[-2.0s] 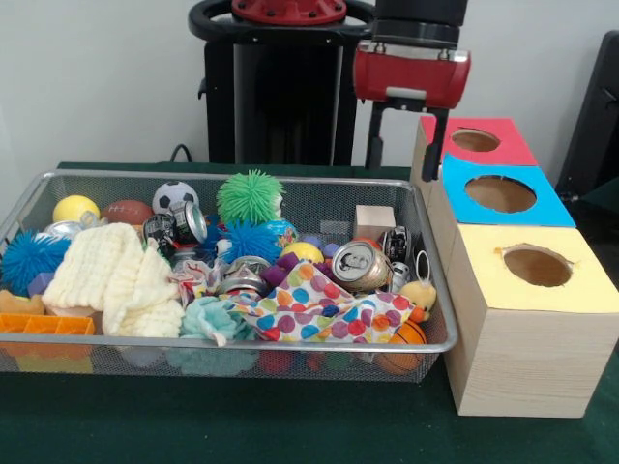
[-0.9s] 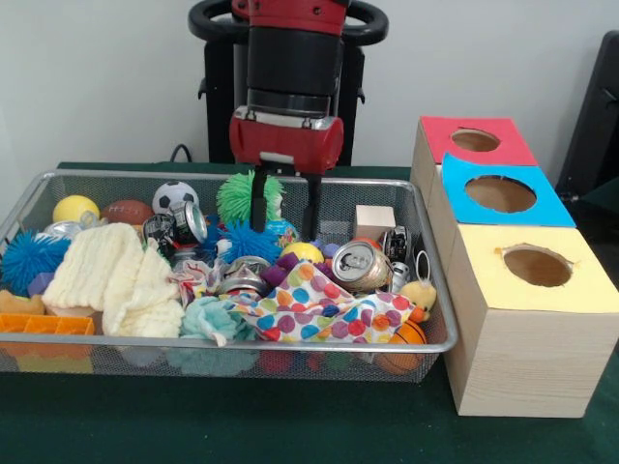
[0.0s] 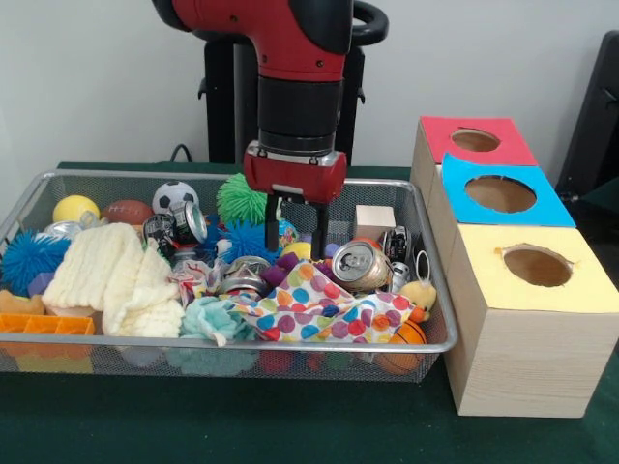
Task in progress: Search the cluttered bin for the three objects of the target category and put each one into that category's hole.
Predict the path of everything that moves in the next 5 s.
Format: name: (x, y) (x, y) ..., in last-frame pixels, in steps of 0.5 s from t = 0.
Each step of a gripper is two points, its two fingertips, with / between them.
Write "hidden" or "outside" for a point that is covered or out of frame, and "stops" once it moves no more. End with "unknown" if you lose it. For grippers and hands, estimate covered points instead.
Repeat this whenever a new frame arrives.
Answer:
gripper: (307, 256)/(273, 250) (289, 248)/(255, 241) (281, 240)/(246, 233) (268, 243)/(232, 236) (205, 259)/(170, 250) (163, 289)/(128, 277) (135, 313)/(99, 300) (100, 317)/(65, 303) (81, 308)/(47, 294) (95, 295)/(63, 283) (126, 278)/(96, 266)

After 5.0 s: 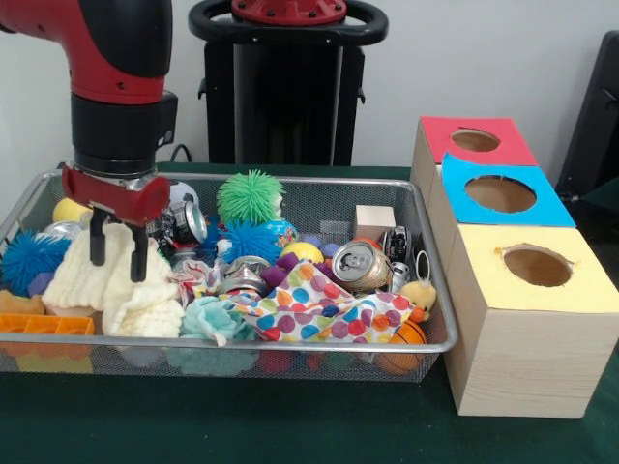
cream knitted cloth: (114, 280) (116, 282) (120, 286) (123, 289) (128, 291) (155, 268) (191, 237) (209, 217) (212, 207) (229, 195) (249, 187)
gripper: (126, 278)/(96, 266) (146, 280)/(117, 270) (158, 294)/(130, 284) (147, 302)/(139, 299) (149, 300)/(149, 300) (162, 262)/(162, 262) (208, 208)/(208, 208) (223, 193)/(223, 193) (221, 180)/(220, 180) (239, 166)/(239, 166) (259, 160)/(259, 160)

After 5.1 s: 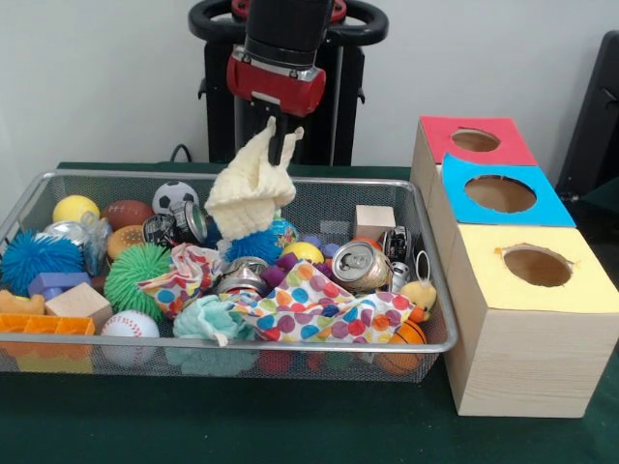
cream knitted cloth: (251, 186) (271, 206) (286, 209) stops
gripper: (261, 159)/(260, 159) (276, 163)/(245, 153) (272, 162)/(242, 151) (205, 180)/(177, 167) (139, 203)/(113, 190) (144, 220)/(117, 207) (158, 234)/(131, 222) (145, 245)/(116, 233) (119, 255)/(88, 242) (97, 258)/(66, 245) (70, 244)/(41, 230)

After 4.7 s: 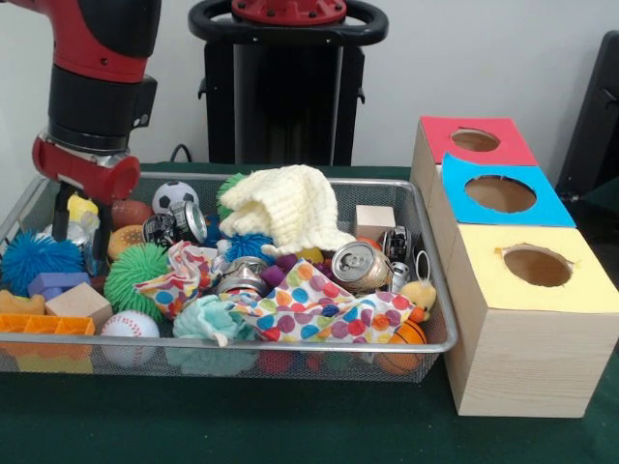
gripper: (89, 255)/(59, 241) (65, 239)/(37, 225) (70, 217)/(43, 204) (94, 213)/(67, 201) (117, 226)/(89, 215) (127, 236)/(98, 226) (129, 238)/(100, 229) (136, 237)/(106, 227) (130, 233)/(99, 223) (131, 237)/(100, 227) (122, 245)/(93, 235)

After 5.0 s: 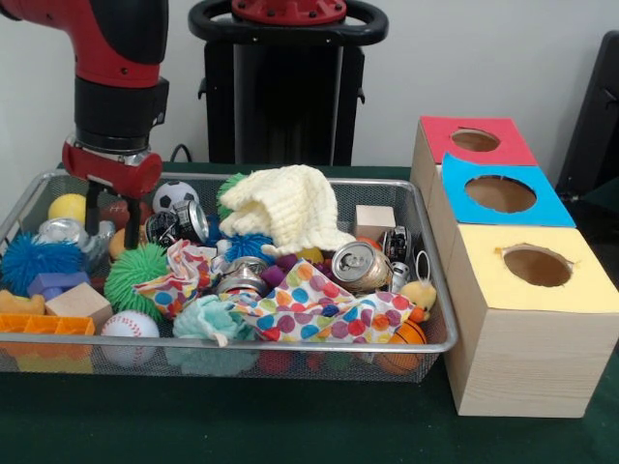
crushed clear plastic bottle: (96, 246) (93, 245) (93, 246) (93, 247) (94, 247) (93, 247) (92, 246) (93, 247) (87, 248) (72, 253) (71, 254)
gripper: (122, 245)/(93, 235) (108, 246)/(79, 235) (106, 246)/(77, 235) (105, 247)/(76, 236) (110, 250)/(81, 239) (105, 248)/(78, 237) (101, 245)/(74, 234) (106, 249)/(79, 238) (96, 257)/(68, 246) (72, 269)/(62, 265) (72, 270)/(63, 266)

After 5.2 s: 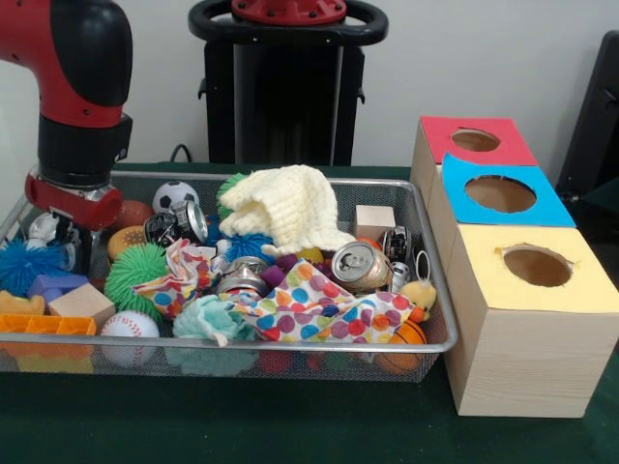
crushed clear plastic bottle: (71, 254) (78, 232) (75, 196) (89, 184) (120, 168) (149, 145) (157, 131) (172, 136) (192, 126) (202, 114) (194, 129)
blue spiky rubber ball: (29, 268) (39, 264) (49, 255) (72, 246) (107, 235) (136, 218) (149, 207) (170, 211) (186, 203) (191, 207) (192, 223)
crushed red and black soda can: (48, 234) (52, 231) (72, 232) (85, 229) (81, 246) stops
gripper: (72, 270)/(63, 266) (81, 239)/(71, 235) (76, 210)/(66, 206) (91, 200)/(80, 196) (122, 189)/(110, 185) (152, 162)/(139, 158) (154, 154)/(141, 151) (171, 160)/(159, 157) (191, 146)/(178, 142) (202, 129)/(190, 125) (188, 154)/(176, 150)

